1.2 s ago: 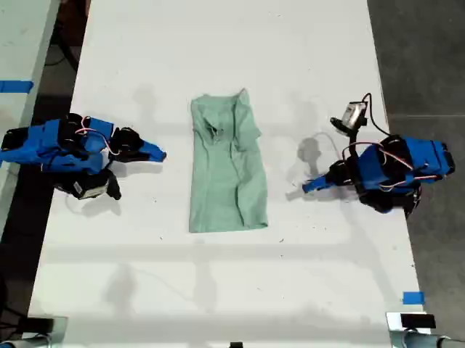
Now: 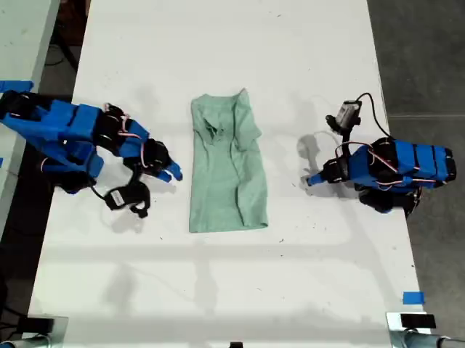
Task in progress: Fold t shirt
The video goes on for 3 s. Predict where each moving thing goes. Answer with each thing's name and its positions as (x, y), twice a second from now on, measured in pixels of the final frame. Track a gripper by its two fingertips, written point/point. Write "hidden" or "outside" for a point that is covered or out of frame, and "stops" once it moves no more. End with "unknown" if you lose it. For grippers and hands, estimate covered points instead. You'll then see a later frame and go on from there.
robot's left gripper: (172, 180)/(176, 179) (189, 214)/(210, 217) (190, 218)/(205, 220) (192, 216)/(192, 216) (202, 211)/(202, 211) (224, 218)/(240, 222) (215, 208)/(234, 215)

